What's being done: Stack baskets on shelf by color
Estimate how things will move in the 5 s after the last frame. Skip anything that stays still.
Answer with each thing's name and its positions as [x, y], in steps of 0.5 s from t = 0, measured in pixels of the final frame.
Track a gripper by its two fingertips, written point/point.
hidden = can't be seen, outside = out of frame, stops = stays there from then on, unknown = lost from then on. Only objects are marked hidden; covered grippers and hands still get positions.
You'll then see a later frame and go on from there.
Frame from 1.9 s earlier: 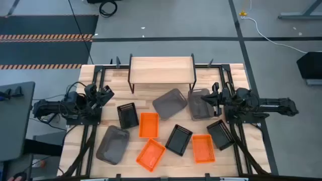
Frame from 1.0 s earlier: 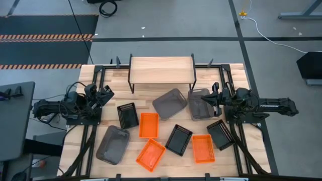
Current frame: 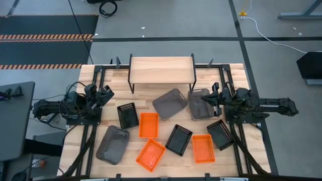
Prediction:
gray plastic basket: [170, 104] [170, 104] [170, 104] [170, 104] [170, 104] [170, 104] [170, 104] [170, 104] [169, 98] [172, 101] [166, 89]
robot's left gripper: [114, 94]/[114, 95] [114, 93]/[113, 94] [114, 87]/[114, 87] [122, 91]/[122, 91] [122, 87]/[123, 90] [150, 87]/[151, 95] [158, 102]/[156, 109] [156, 103]/[154, 108] [156, 105]/[156, 105] [158, 110]/[158, 110] [152, 110]/[152, 110]

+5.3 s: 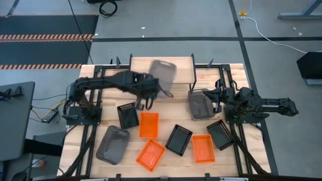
gray plastic basket: [160, 79] [150, 72] [142, 67] [143, 70] [143, 73] [144, 72] [144, 67] [142, 65] stops
robot's left gripper: [147, 93]/[147, 93] [137, 80]/[137, 81] [136, 79]/[136, 80] [136, 77]/[136, 81] [139, 91]/[139, 96] [135, 76]/[136, 81] [132, 74]/[134, 79] [135, 75]/[136, 80] [136, 75]/[136, 79] [137, 77]/[137, 78] [136, 80]/[136, 81]

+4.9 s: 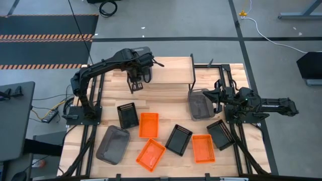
robot's left gripper: [136, 80]/[136, 80] [135, 79]/[135, 80] [134, 77]/[135, 79] [135, 79]/[135, 81] [133, 76]/[134, 79] [135, 86]/[137, 93] [144, 107]/[144, 114] [153, 121]/[152, 128] [155, 131]/[155, 138] [150, 135]/[150, 142] [146, 132]/[146, 139]

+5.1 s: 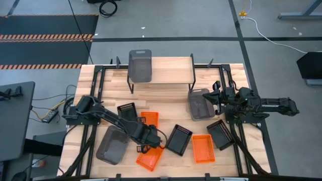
orange plastic basket: [148, 124] [147, 125] [154, 114] [164, 81] [163, 65] [165, 67] stops
robot's left gripper: [144, 131]/[144, 138] [141, 132]/[141, 137] [152, 125]/[152, 125] [163, 93]/[163, 93] [163, 80]/[163, 80] [162, 76]/[163, 79] [164, 79]/[165, 83] [167, 74]/[167, 79] [147, 72]/[149, 76] [131, 65]/[133, 69] [124, 69]/[126, 73]
robot's right gripper: [203, 95]/[203, 94] [202, 95]/[202, 95] [202, 95]/[202, 95] [202, 95]/[202, 94] [203, 90]/[203, 89] [203, 89]/[203, 89] [203, 89]/[203, 89] [200, 94]/[200, 93] [195, 89]/[195, 86] [176, 79]/[177, 74] [162, 77]/[163, 73]

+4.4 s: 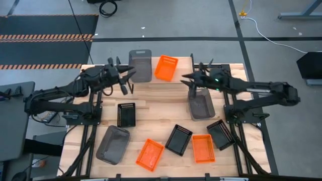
robot's left gripper: [134, 67]/[136, 71] [126, 70]/[128, 74] [122, 68]/[124, 72] stops
robot's right gripper: [180, 80]/[181, 76] [163, 77]/[164, 72] [161, 78]/[162, 74] [162, 77]/[162, 77] [163, 79]/[163, 78] [163, 79]/[163, 78] [161, 78]/[161, 78] [161, 79]/[161, 77] [160, 78]/[160, 75] [159, 80]/[159, 75] [174, 99]/[175, 94]

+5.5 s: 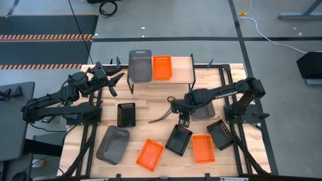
black plastic basket: [179, 140] [179, 140] [179, 140] [177, 136] [176, 132] [171, 124] [171, 124] [171, 124] [171, 124] [172, 121] [174, 118]
robot's left gripper: [122, 69]/[124, 73] [125, 75]/[126, 79] [125, 77]/[127, 81] [126, 77]/[127, 81] [128, 81]/[129, 84] stops
robot's right gripper: [182, 118]/[183, 112] [182, 126]/[184, 121] [181, 129]/[183, 123] [179, 127]/[180, 120] [170, 121]/[170, 118] [166, 112]/[165, 110] [164, 117]/[163, 110] [172, 134]/[172, 126] [172, 138]/[173, 130] [174, 135]/[175, 128] [175, 129]/[175, 129]

